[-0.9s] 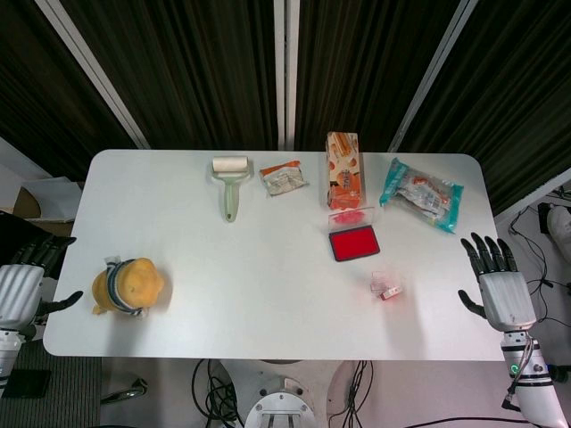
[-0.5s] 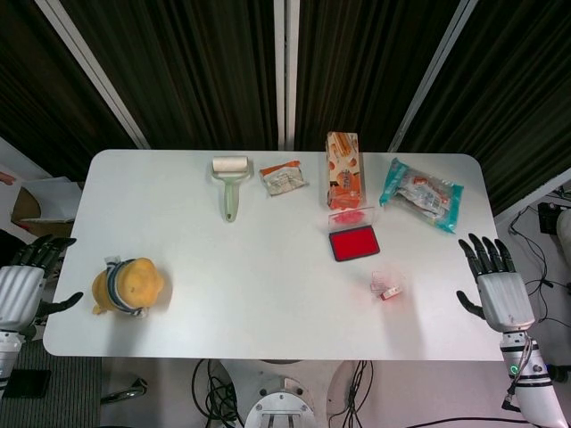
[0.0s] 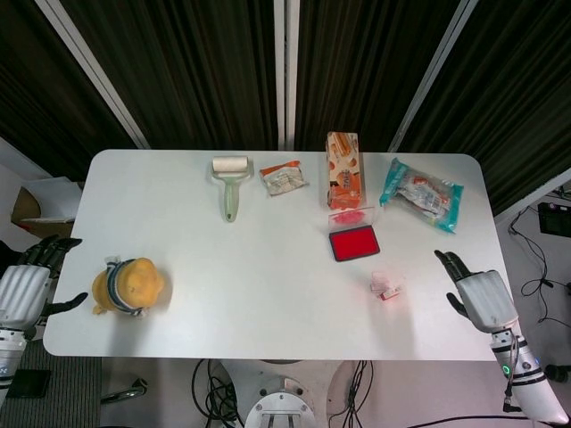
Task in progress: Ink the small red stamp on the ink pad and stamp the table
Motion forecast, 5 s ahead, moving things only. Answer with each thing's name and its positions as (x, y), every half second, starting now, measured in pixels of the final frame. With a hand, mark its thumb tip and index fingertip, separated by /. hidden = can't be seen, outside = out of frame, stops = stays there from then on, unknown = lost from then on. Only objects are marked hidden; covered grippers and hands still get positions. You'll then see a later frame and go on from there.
small red and white stamp: (391, 292) (391, 292) (391, 292) (391, 292) (391, 292) (380, 267) (363, 243) (357, 241) (356, 240) (359, 248) (375, 277)
left robot hand: (87, 294)/(82, 240) (86, 295)/(81, 242) (84, 296)/(79, 242) (82, 296)/(76, 242) (79, 296)/(71, 242) (79, 295)/(72, 241) (77, 294)/(69, 241) (75, 294)/(68, 241) (74, 294)/(65, 240) (76, 294)/(69, 241) (82, 296)/(77, 241)
right robot hand: (448, 294)/(435, 251) (418, 299)/(401, 270) (398, 299)/(386, 276) (393, 298)/(384, 279) (391, 298)/(383, 281) (380, 272)/(373, 253) (365, 250)/(355, 228) (360, 247)/(349, 226) (359, 245)/(348, 226) (361, 253)/(352, 233) (378, 282)/(368, 261)

